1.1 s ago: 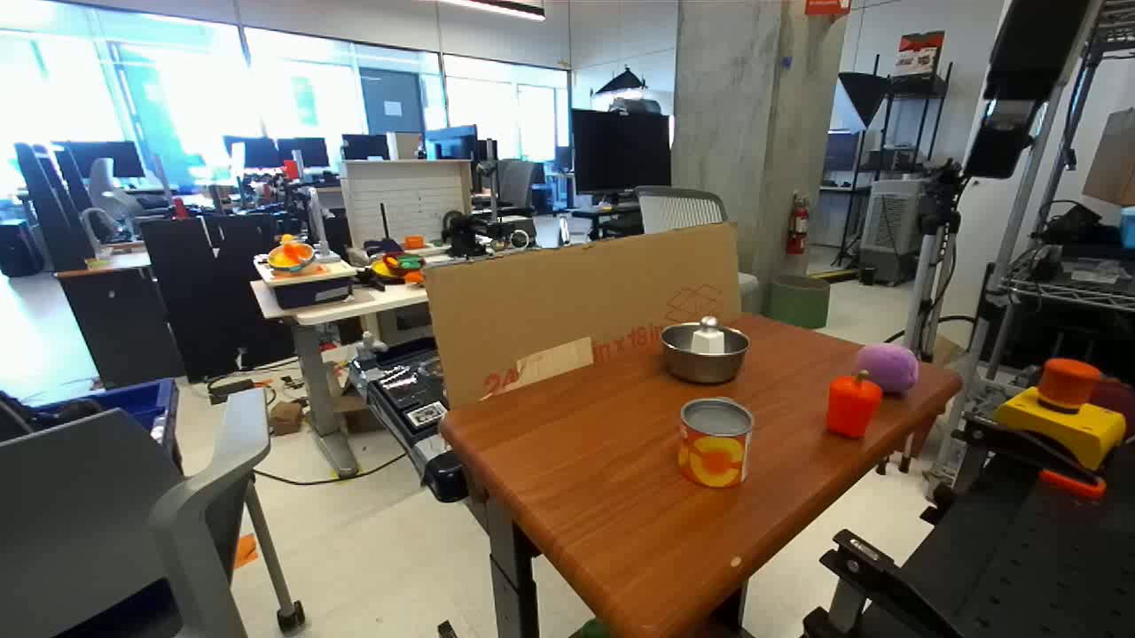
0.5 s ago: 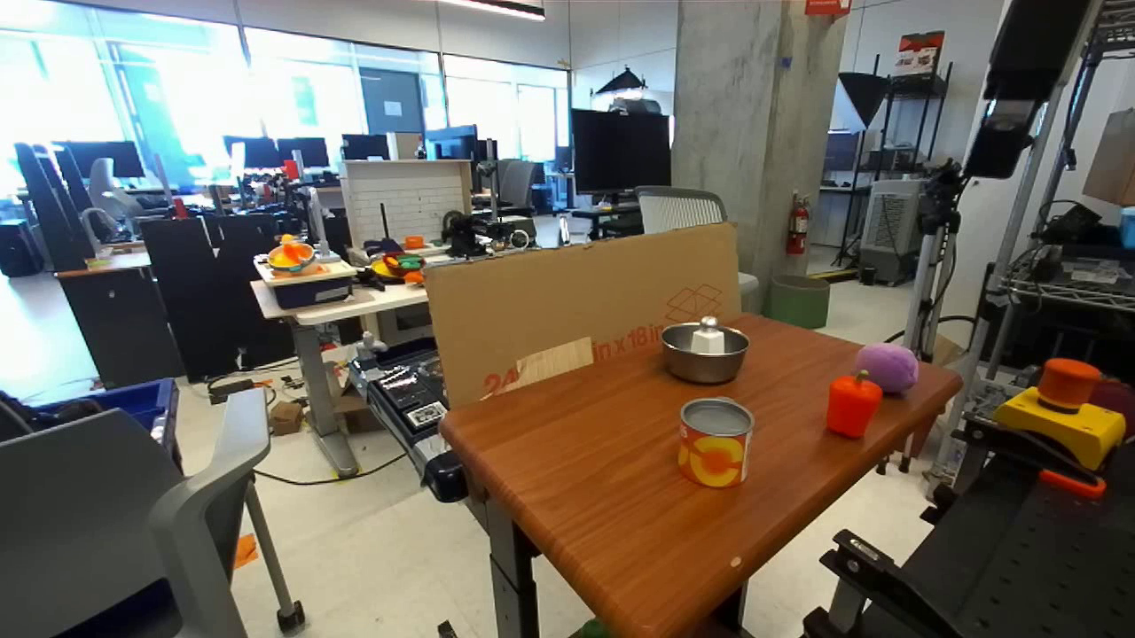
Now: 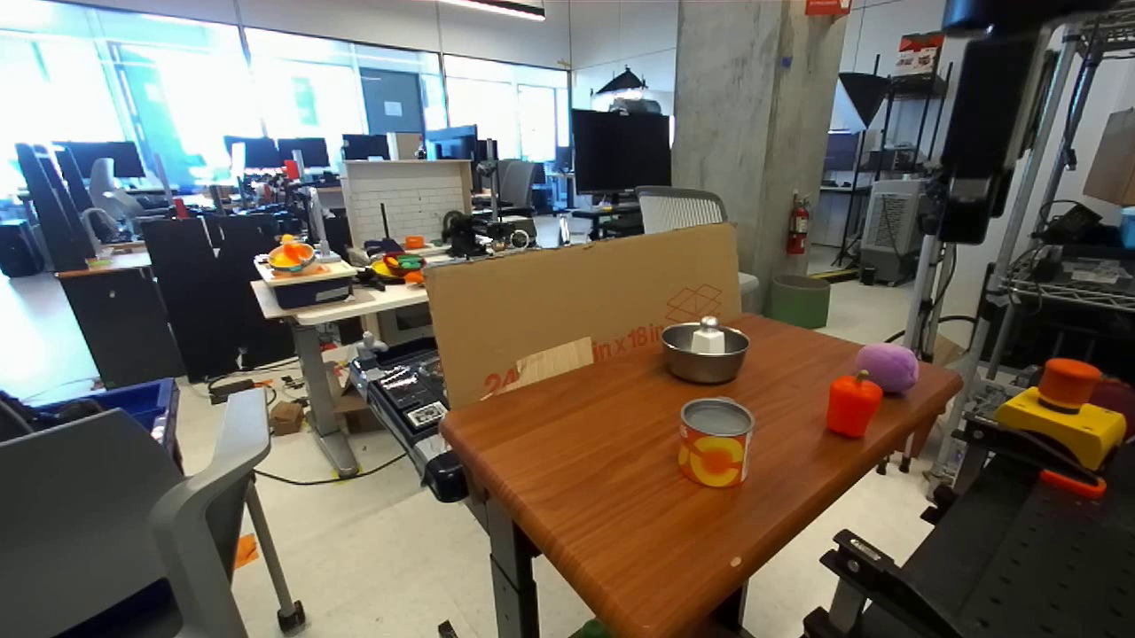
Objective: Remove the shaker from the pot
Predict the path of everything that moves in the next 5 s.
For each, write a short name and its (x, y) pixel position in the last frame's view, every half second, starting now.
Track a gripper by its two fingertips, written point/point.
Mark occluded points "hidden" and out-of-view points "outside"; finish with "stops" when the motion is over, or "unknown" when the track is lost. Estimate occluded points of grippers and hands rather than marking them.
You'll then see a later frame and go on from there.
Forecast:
white shaker: (708, 344) (708, 344) (708, 344) (708, 344) (708, 344) (710, 344) (704, 332) (715, 263) (789, 249) (840, 283) (861, 322)
gripper: (980, 218)/(959, 244) (900, 280)/(851, 322) (801, 281)/(743, 313) (770, 296)/(708, 319) (756, 308)/(697, 328) (739, 331)/(693, 346) (715, 335)/(694, 342) (716, 248)/(695, 253) (802, 236)/(780, 242) (879, 280)/(856, 287) (881, 322)/(858, 329)

